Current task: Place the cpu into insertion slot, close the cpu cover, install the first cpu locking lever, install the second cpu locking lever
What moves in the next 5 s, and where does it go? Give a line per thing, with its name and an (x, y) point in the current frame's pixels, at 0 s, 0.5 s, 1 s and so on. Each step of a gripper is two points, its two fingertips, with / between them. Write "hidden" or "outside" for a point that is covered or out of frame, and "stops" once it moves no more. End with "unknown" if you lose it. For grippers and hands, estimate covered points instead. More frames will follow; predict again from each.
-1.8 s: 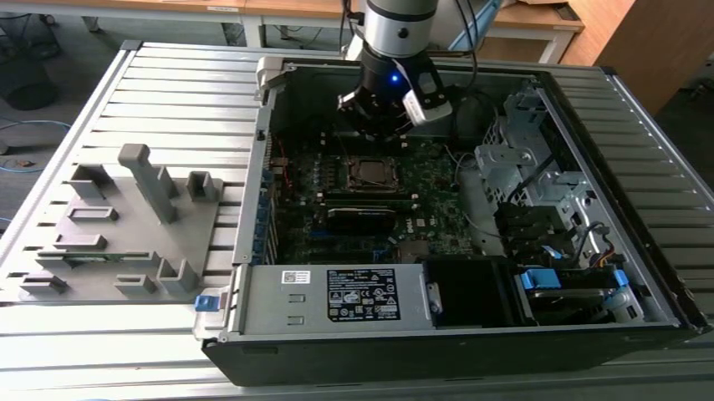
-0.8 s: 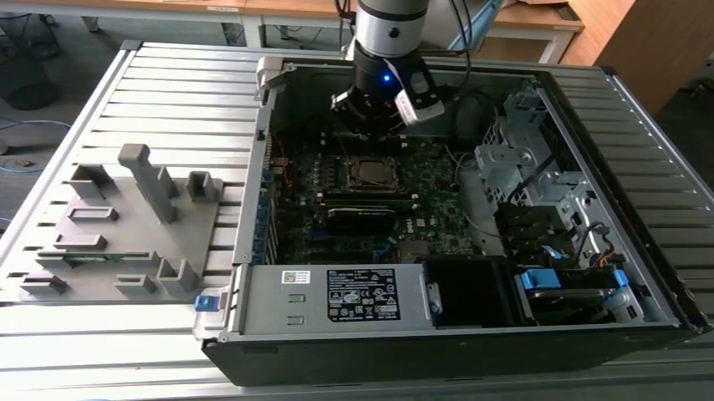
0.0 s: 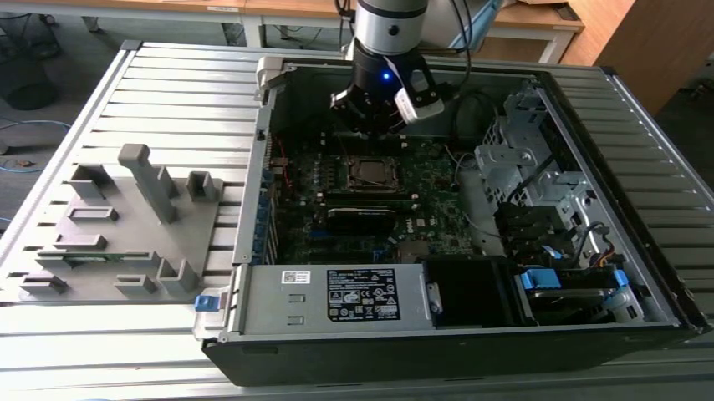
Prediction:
gripper: (374, 150)/(374, 150) (374, 150)/(374, 150) (374, 150)/(374, 150) (371, 150)/(371, 150) (371, 150)/(371, 150) (371, 150)/(370, 150) (365, 150)/(365, 150) (360, 150)/(360, 150) stops

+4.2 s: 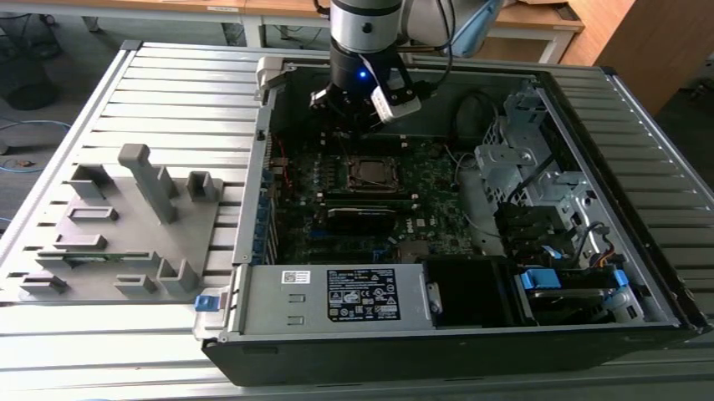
gripper: (358, 150)/(358, 150) (358, 150)/(357, 150) (357, 150)/(357, 150) (357, 150)/(357, 150) (356, 150)/(355, 150) (354, 150)/(353, 150) (353, 150)/(353, 150) (354, 148)/(353, 148) (354, 147)/(353, 147) (349, 148)/(349, 148) (343, 149)/(343, 149)

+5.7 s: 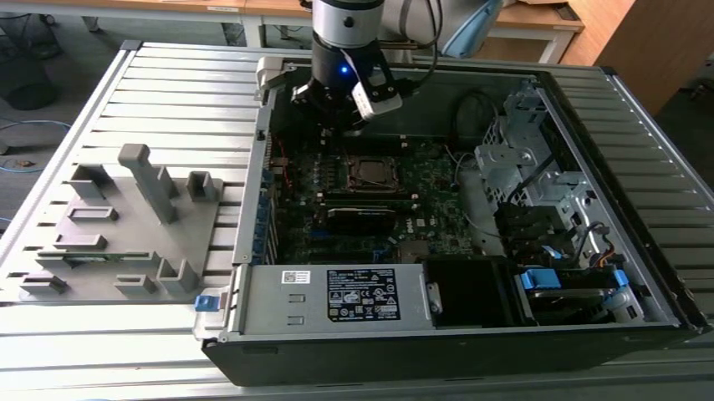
gripper: (341, 148)/(341, 148) (341, 146)/(341, 146) (339, 144)/(338, 144) (334, 144)/(334, 144) (332, 138)/(332, 138) (331, 133)/(330, 133) (331, 134)/(330, 134) (331, 133)/(330, 133) (331, 133)/(331, 133) (333, 132)/(333, 132) (337, 132)/(337, 132)

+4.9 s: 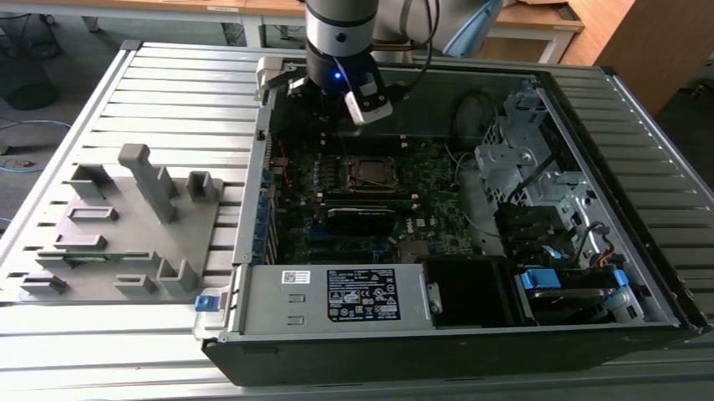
metal cpu locking lever: (344, 143) (347, 142) (352, 142) (358, 144) (363, 146) stops
gripper: (336, 132)/(336, 132) (343, 132)/(342, 132) (349, 132)/(348, 132) (354, 132)/(354, 132) (355, 132)/(355, 132) (356, 132)/(356, 132) stops

